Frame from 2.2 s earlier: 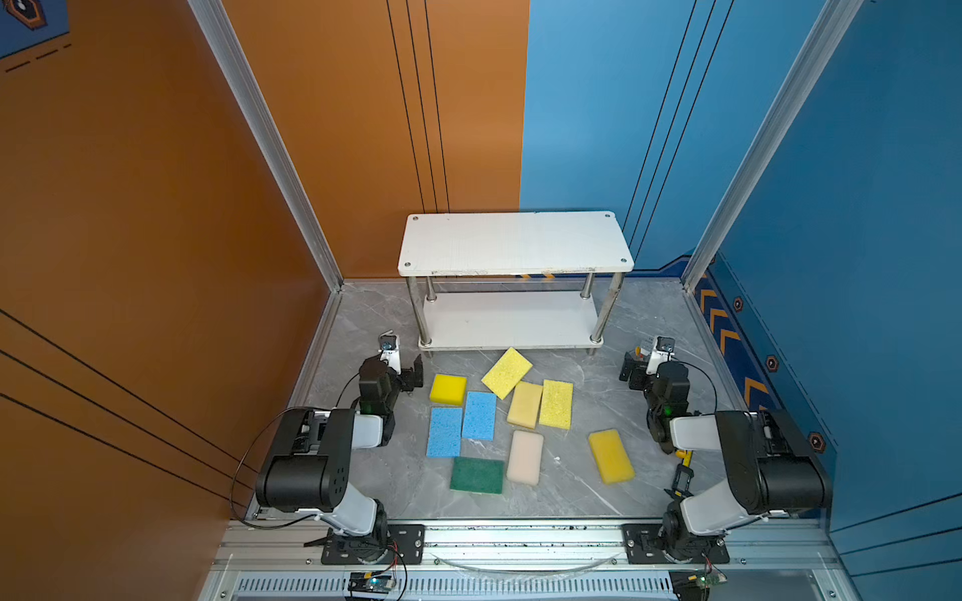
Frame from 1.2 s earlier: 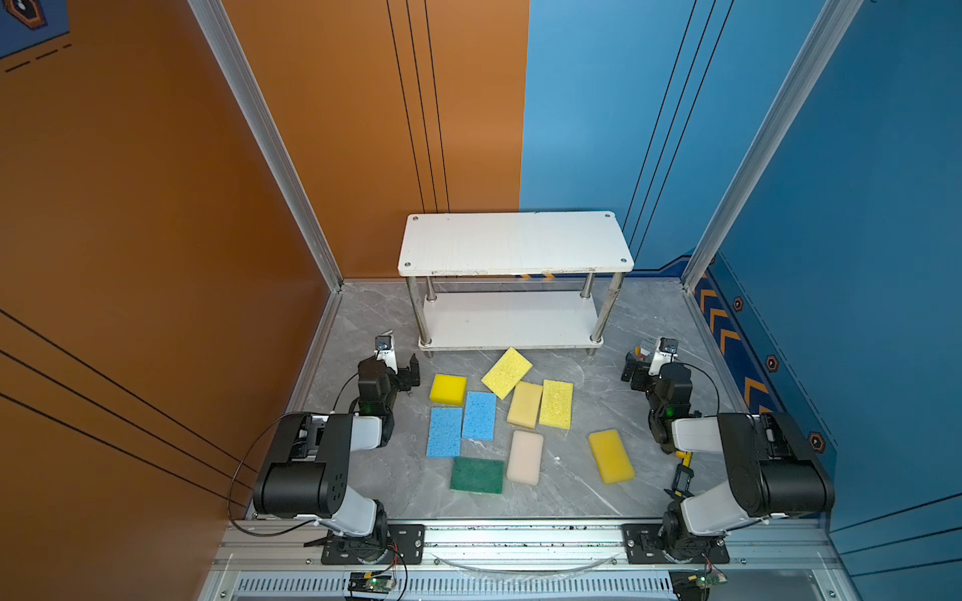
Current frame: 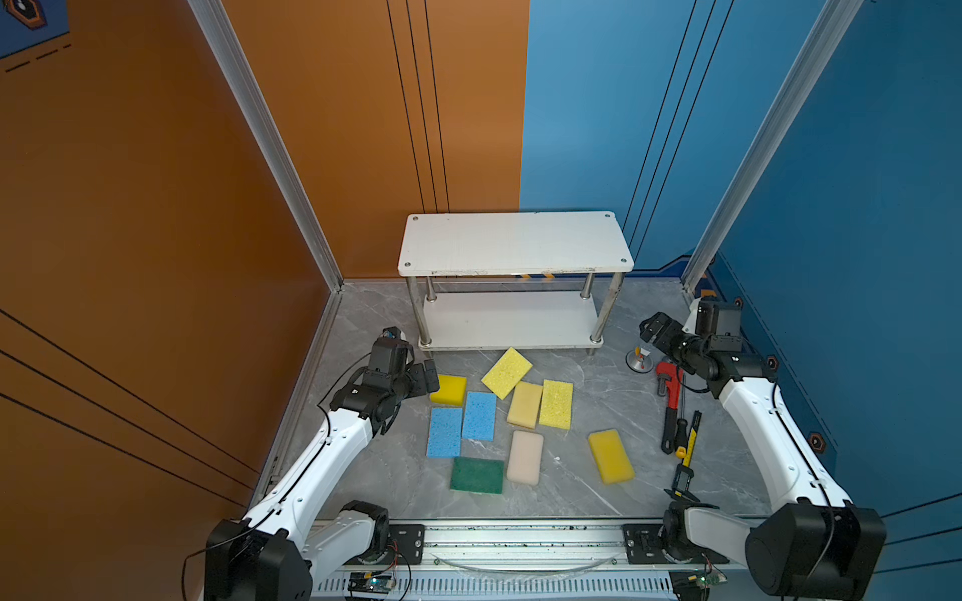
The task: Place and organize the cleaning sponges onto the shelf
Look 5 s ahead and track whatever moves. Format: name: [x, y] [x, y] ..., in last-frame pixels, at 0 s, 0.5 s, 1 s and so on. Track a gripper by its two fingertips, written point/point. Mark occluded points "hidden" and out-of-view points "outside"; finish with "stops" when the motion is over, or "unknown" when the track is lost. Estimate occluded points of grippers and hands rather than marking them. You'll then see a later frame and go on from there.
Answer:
golden yellow sponge: [610, 455] [610, 455] [610, 455] [610, 455] [610, 455] [610, 455] [608, 455] [604, 447] [584, 411] [548, 385] [519, 382]
robot's left gripper: [396, 376]/[433, 368] [414, 384]/[449, 375] [437, 401]/[471, 392] [448, 412]/[482, 405] [457, 424]/[491, 416] [460, 425]/[494, 418] [460, 425]/[495, 418] [459, 423]/[493, 416] [457, 412]/[490, 404] [460, 408]/[485, 392] [478, 402]/[502, 388]
robot's right gripper: [642, 324]/[672, 347] [598, 331]/[631, 347] [579, 366]/[617, 376] [575, 402]/[615, 405] [591, 446]/[633, 447] [590, 461]/[631, 460] [589, 461]/[623, 460] [591, 456]/[619, 456] [571, 410]/[598, 416] [526, 382]/[551, 391] [502, 375]/[525, 387]

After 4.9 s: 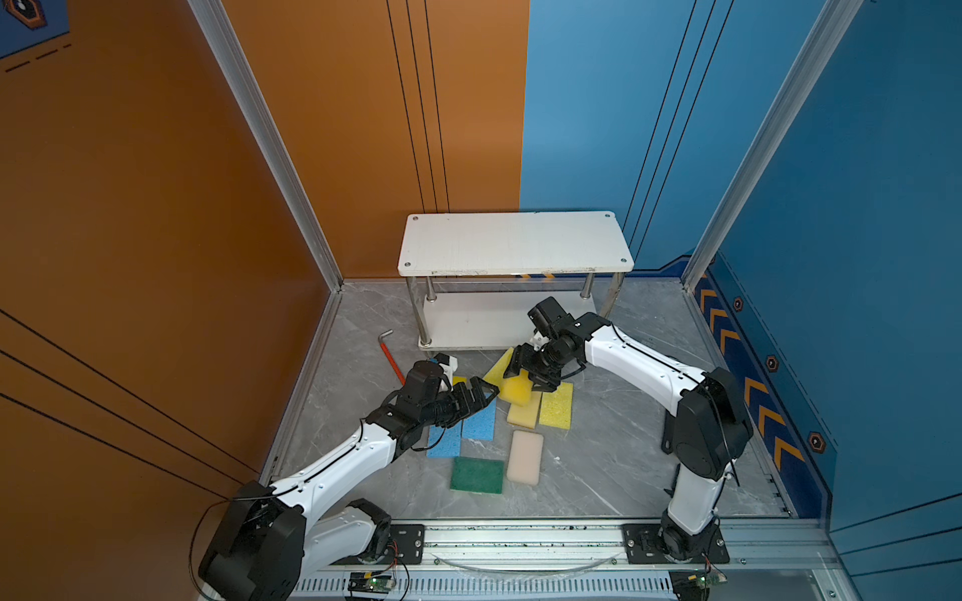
golden yellow sponge: [520, 382] [514, 382] [511, 385] [506, 385] [492, 380] [470, 361] [459, 349] [458, 349] [457, 350] [465, 339] [468, 331]
robot's left gripper: [474, 403]/[497, 388] [487, 395]/[510, 385] [495, 388]/[507, 383] [494, 385]/[501, 381] [488, 387]/[493, 384] [454, 365]/[458, 361] [452, 356]/[453, 351] [452, 353]/[452, 348] [449, 358]/[450, 341] [443, 376]/[444, 351] [421, 397]/[434, 371]
robot's right gripper: [505, 377]/[528, 388] [497, 376]/[520, 388] [495, 378]/[518, 390] [491, 377]/[514, 389] [487, 375]/[515, 391] [491, 354]/[513, 371] [462, 349]/[476, 364] [456, 351]/[463, 360] [457, 350]/[462, 358] [475, 337]/[478, 342] [474, 332]/[478, 337]

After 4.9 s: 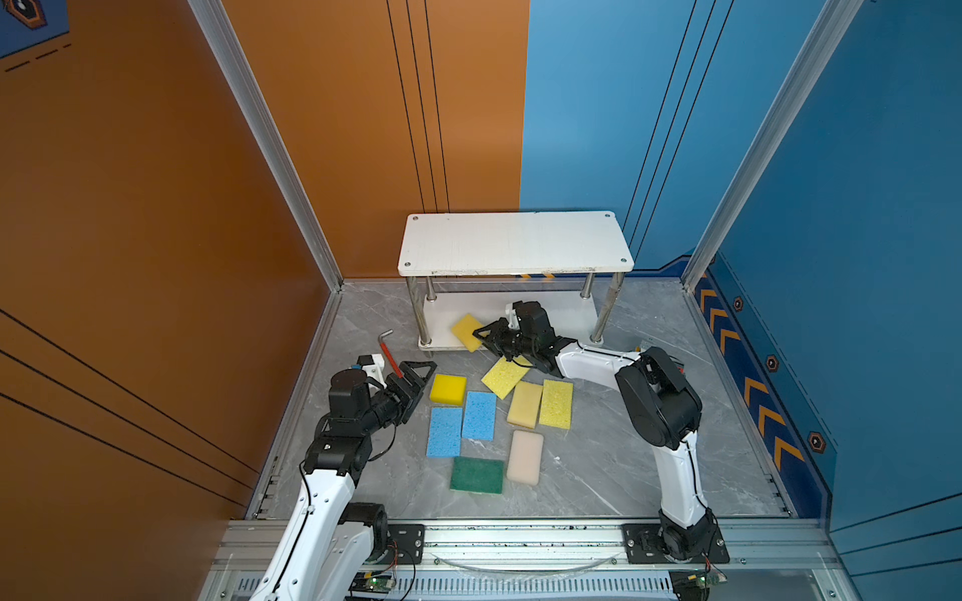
robot's left gripper: [421, 389]/[433, 364] [417, 406]/[431, 379] [415, 409]/[429, 382] stops
robot's right gripper: [474, 333]/[478, 338] [457, 324]/[467, 337] [457, 344]/[474, 360] [462, 358]/[480, 369] [474, 354]/[481, 358] [468, 353]/[475, 357] [461, 348]/[467, 352] [472, 343]/[480, 347] [474, 329]/[486, 337] [464, 323]/[476, 332] [456, 324]/[468, 333]

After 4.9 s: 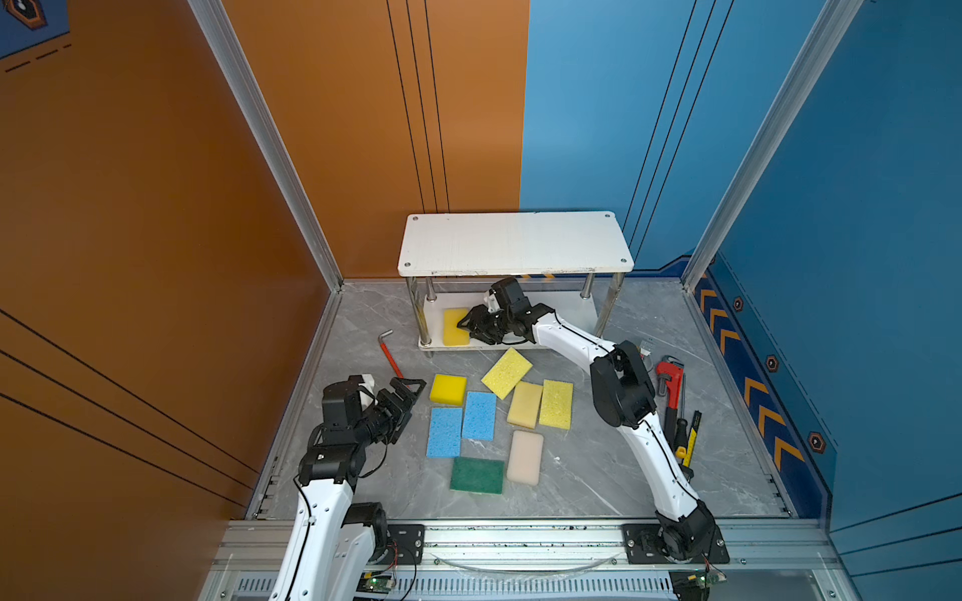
robot's left gripper: [409, 411]/[422, 383] [408, 411]/[421, 383] [407, 411]/[420, 383] [424, 413]/[445, 387] [436, 416]/[464, 397] [438, 419]/[466, 400] [453, 442]/[482, 424] [474, 442]/[505, 426] [485, 444]/[511, 430] [476, 442]/[500, 426] [456, 447]/[479, 429]
robot's right gripper: [458, 325]/[470, 334] [451, 324]/[463, 333] [456, 327]/[469, 337] [473, 337]/[489, 345] [489, 367]/[509, 374] [514, 365]/[545, 378] [543, 391]/[574, 404] [557, 412]/[585, 427] [536, 445]/[560, 452] [529, 456]/[549, 461] [528, 457]/[537, 459]

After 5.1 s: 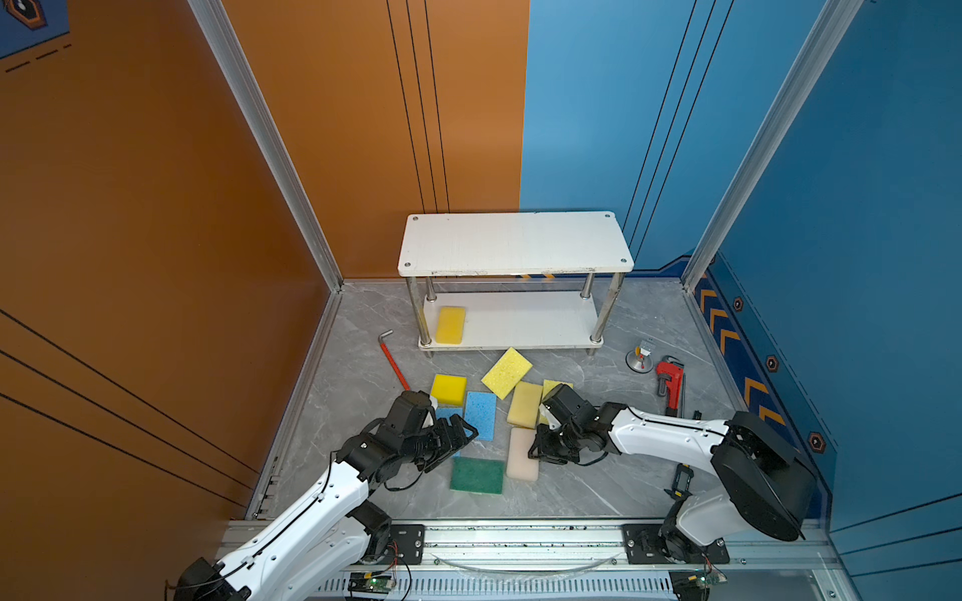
pale pink sponge: [523, 454] [523, 445] [524, 407] [510, 366] [498, 344] [490, 339] [485, 328] stops
robot's left gripper: [454, 449]/[478, 430] [452, 447]/[475, 428] [443, 444]/[466, 424] [438, 445]/[460, 424] [436, 449]/[457, 427] [431, 451]/[452, 428] [428, 454]/[449, 429] [426, 454]/[447, 429] [425, 459]/[446, 433] stops
robot's right gripper: [529, 456]/[536, 458] [532, 450]/[535, 451] [532, 416]/[535, 417] [516, 364]/[519, 365] [504, 349]/[507, 350] [497, 341]/[501, 343] [491, 325]/[497, 328] [487, 322]/[502, 331] [489, 311]/[503, 321] stops

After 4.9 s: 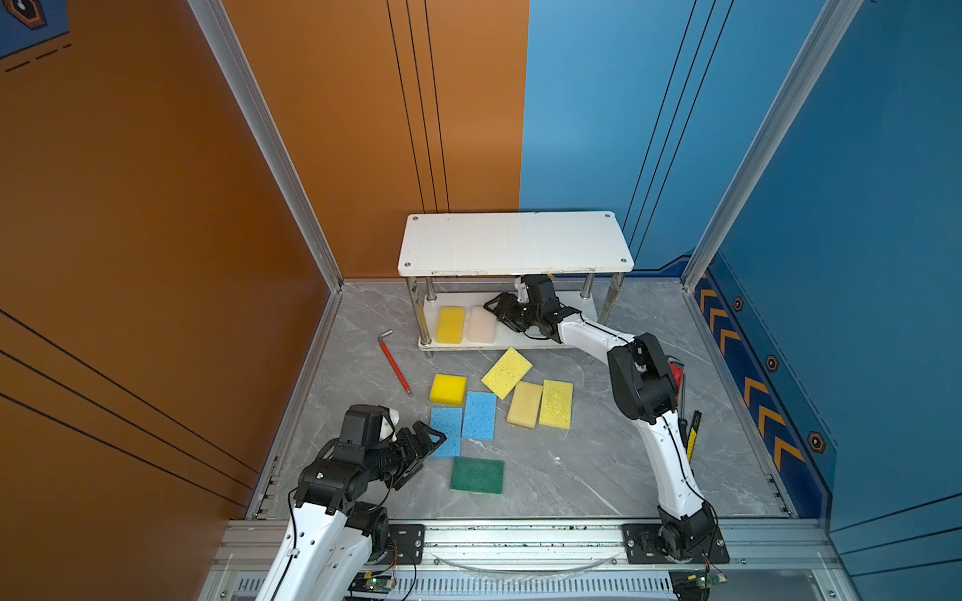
robot's left gripper: [424, 462]/[445, 436] [424, 463]/[445, 438] [421, 463]/[443, 436] [419, 457]/[442, 431] [421, 446]/[444, 421] [424, 437]/[447, 411] [427, 423]/[449, 398] stops
robot's right gripper: [485, 306]/[497, 316] [484, 306]/[497, 317] [496, 308]/[507, 320] [502, 306]/[512, 319] [504, 337]/[519, 348] [524, 384]/[546, 391] [522, 387]/[544, 394] [542, 377]/[564, 387] [559, 409]/[580, 416] [559, 415]/[574, 419] [561, 415]/[571, 418]

